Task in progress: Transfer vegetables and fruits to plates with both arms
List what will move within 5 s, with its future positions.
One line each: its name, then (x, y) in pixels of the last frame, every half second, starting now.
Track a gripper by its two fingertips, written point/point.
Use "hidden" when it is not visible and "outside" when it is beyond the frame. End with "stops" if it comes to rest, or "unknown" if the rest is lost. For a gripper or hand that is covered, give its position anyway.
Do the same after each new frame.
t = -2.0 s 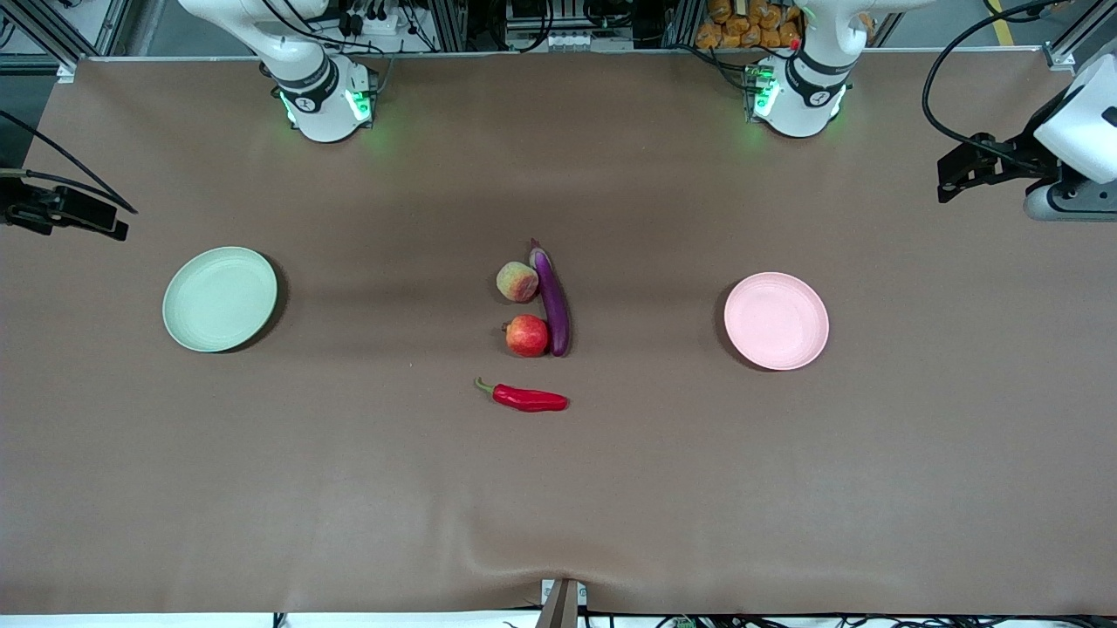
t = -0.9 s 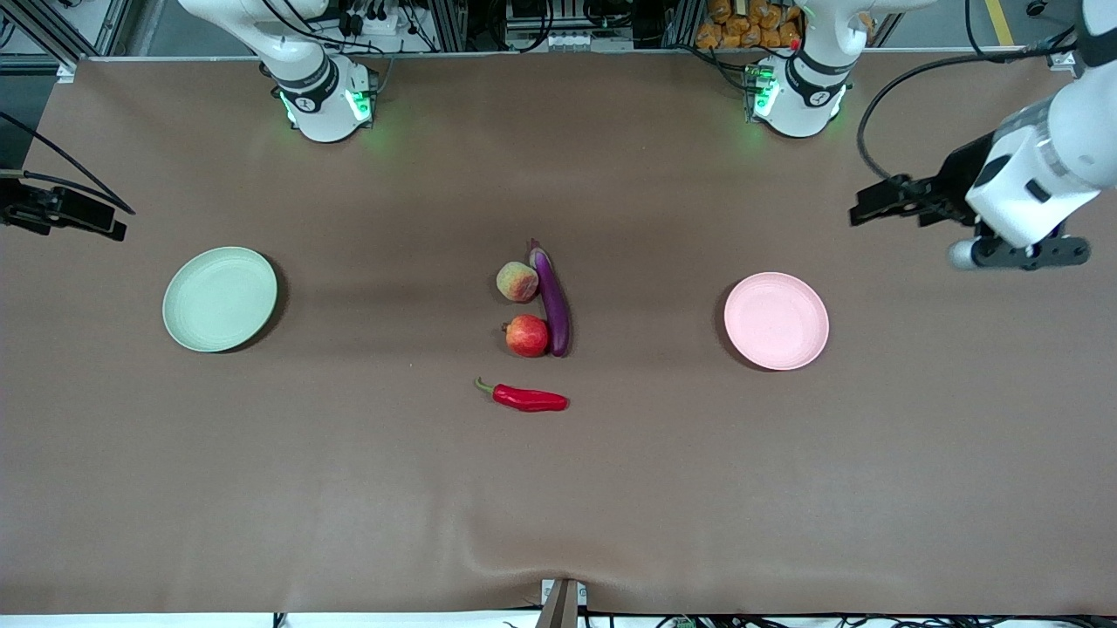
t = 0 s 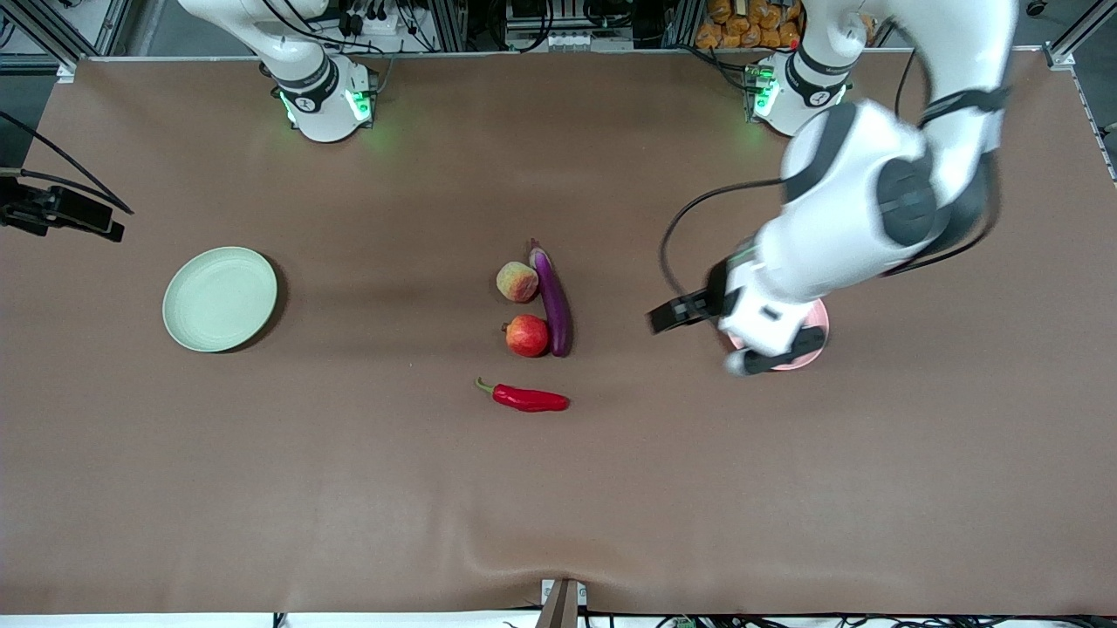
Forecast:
red chili pepper: (525, 398) (525, 398) (525, 398) (525, 398) (525, 398) (525, 398) (534, 396) (551, 392) (568, 388) (638, 373) (677, 363)
robot's left gripper: (656, 328)/(707, 310) (578, 334)/(626, 319) (562, 342)/(606, 326) (542, 390)/(564, 354) (533, 411)/(541, 373) (524, 420)/(533, 384) (525, 419)/(531, 396) (510, 420)/(514, 407) (555, 409)/(562, 393) (640, 382)/(651, 368) (682, 359)/(696, 349)
robot's right gripper: (50, 230)/(119, 234) (50, 232)/(119, 238) (54, 235)/(122, 240) (55, 236)/(124, 241) (56, 236)/(124, 242) (63, 242)/(130, 247) (68, 246)/(135, 251) (101, 270)/(163, 276) (194, 285)/(248, 291) (342, 270)/(387, 295) (440, 270)/(474, 301)

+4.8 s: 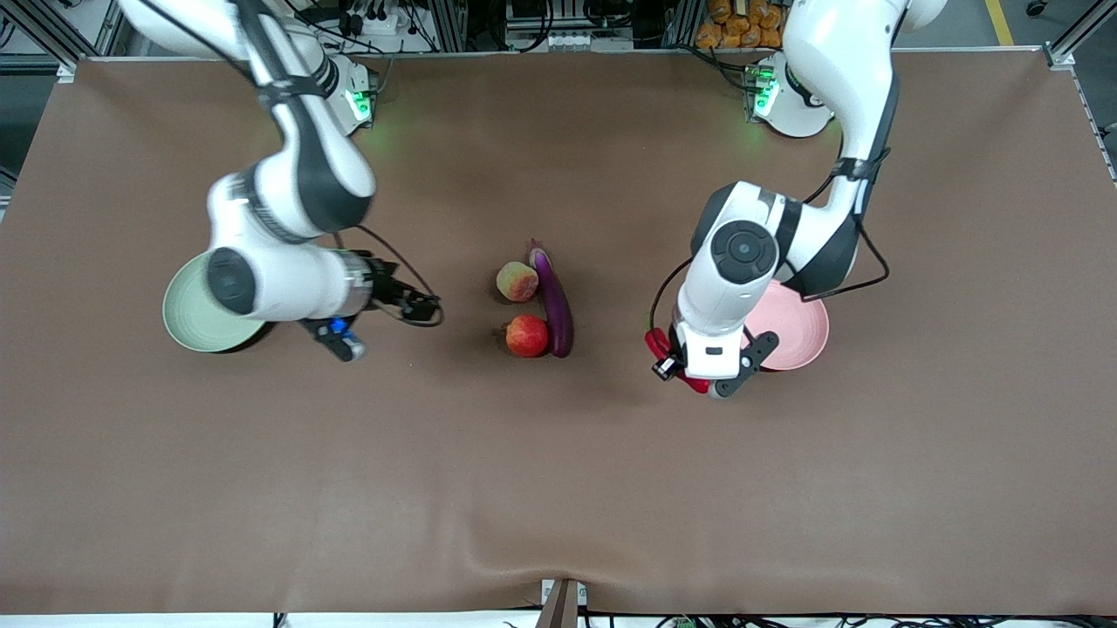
red chili pepper: (677, 363) hidden hidden (805, 317) (803, 314) hidden (796, 323) stops
green-pink peach: (517, 281) (517, 281) (518, 281) (514, 278) (385, 259) (244, 267) (192, 287) (191, 315) (201, 329) stops
robot's left gripper: (669, 373)/(681, 361) (700, 349)/(716, 342) (752, 350)/(769, 349) (800, 346)/(817, 346) (791, 334)/(808, 335) (783, 330)/(806, 330) (697, 311)/(748, 309) (558, 277)/(602, 265) (515, 275)/(557, 260) (524, 293)/(562, 279) (532, 297)/(548, 291)
robot's right gripper: (396, 270)/(435, 300) (462, 268)/(493, 298) (498, 268)/(527, 297) (501, 275)/(521, 296) (380, 254)/(408, 271) (193, 268)/(225, 273) (171, 281)/(216, 284) (159, 278)/(206, 281) (166, 273)/(211, 276) (181, 270)/(226, 276) (234, 263)/(276, 279)

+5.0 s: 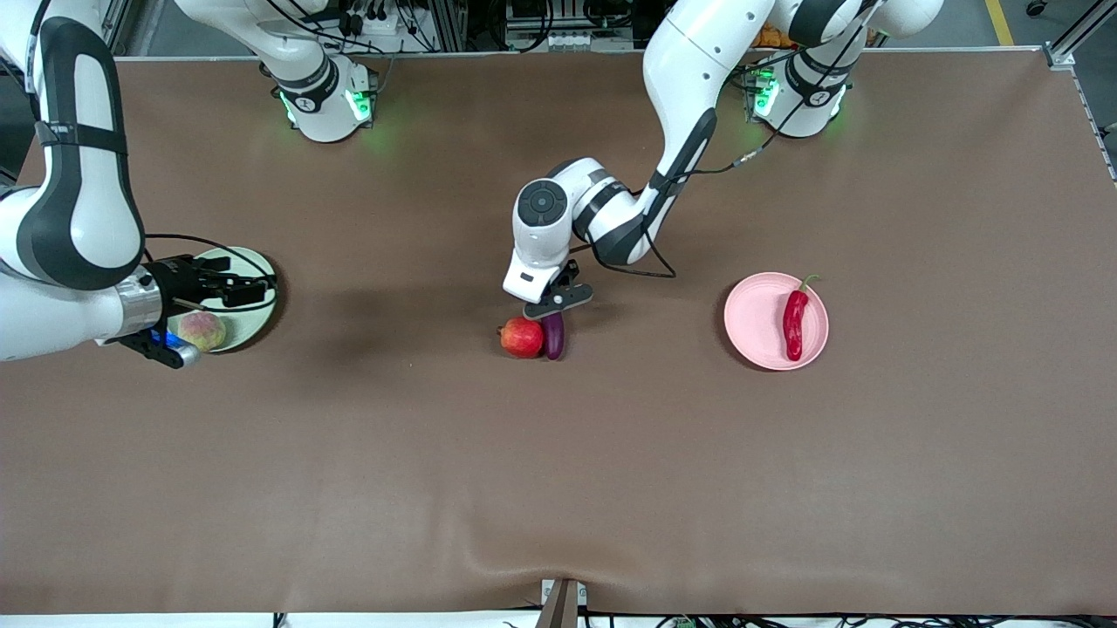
purple eggplant: (550, 302) (606, 314) (663, 326) (721, 342) (754, 342) (761, 327) (768, 325) stops
red pomegranate: (522, 337) (524, 336) (526, 335) (527, 335) (529, 334) (530, 333) (524, 329) (459, 314) (342, 291) (250, 276) (238, 267)
robot's left gripper: (533, 297)/(549, 291) (537, 241)/(553, 234) (612, 278)/(631, 273) (709, 328)/(728, 325) (752, 325)/(771, 325) (751, 315)/(768, 316) (760, 314)/(778, 315) (749, 310)/(791, 312) (747, 317)/(797, 320) (787, 305)/(849, 305) (868, 267)/(938, 265)
robot's right gripper: (232, 263)/(275, 279) (299, 262)/(340, 286) (372, 283)/(409, 314) (459, 303)/(486, 342) (508, 321)/(525, 362) (520, 316)/(534, 358) (522, 316)/(535, 352) (476, 301)/(497, 338) (306, 276)/(346, 301) (230, 271)/(270, 289) (215, 265)/(259, 282)

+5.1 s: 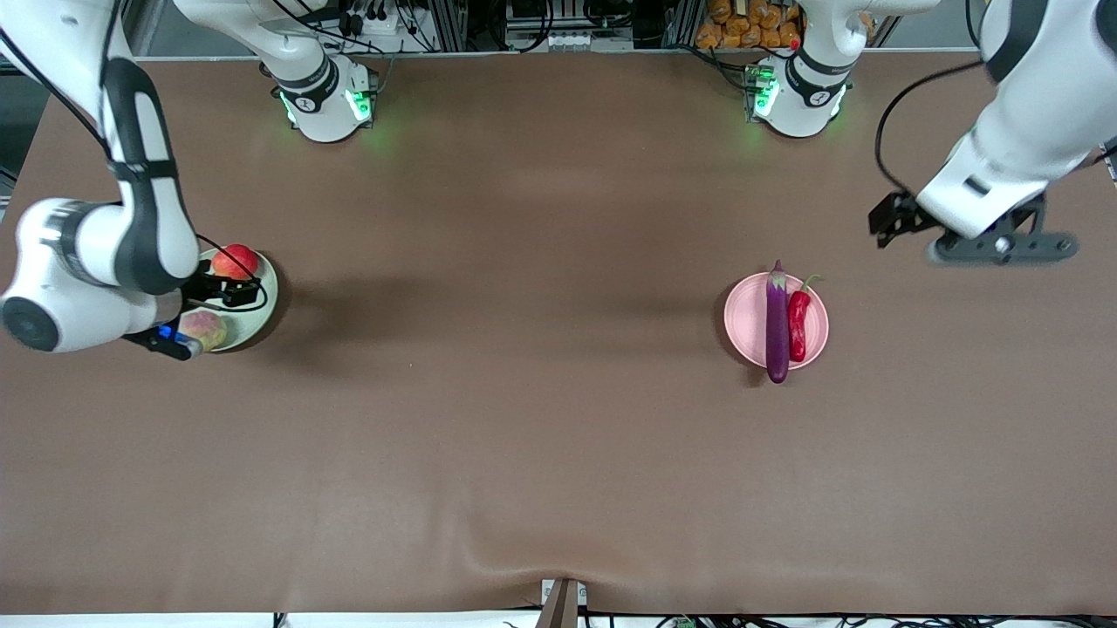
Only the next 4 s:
robot's left gripper: (882, 245)/(954, 244) (912, 196)/(988, 194) (907, 192)/(982, 191) (930, 181)/(1007, 181) (920, 195)/(995, 195) (913, 198)/(988, 199) (936, 200)/(1010, 198) stops
robot's right gripper: (210, 265)/(256, 282) (162, 289)/(221, 301) (79, 237)/(147, 249) (59, 194)/(130, 203) (57, 188)/(132, 189) stops

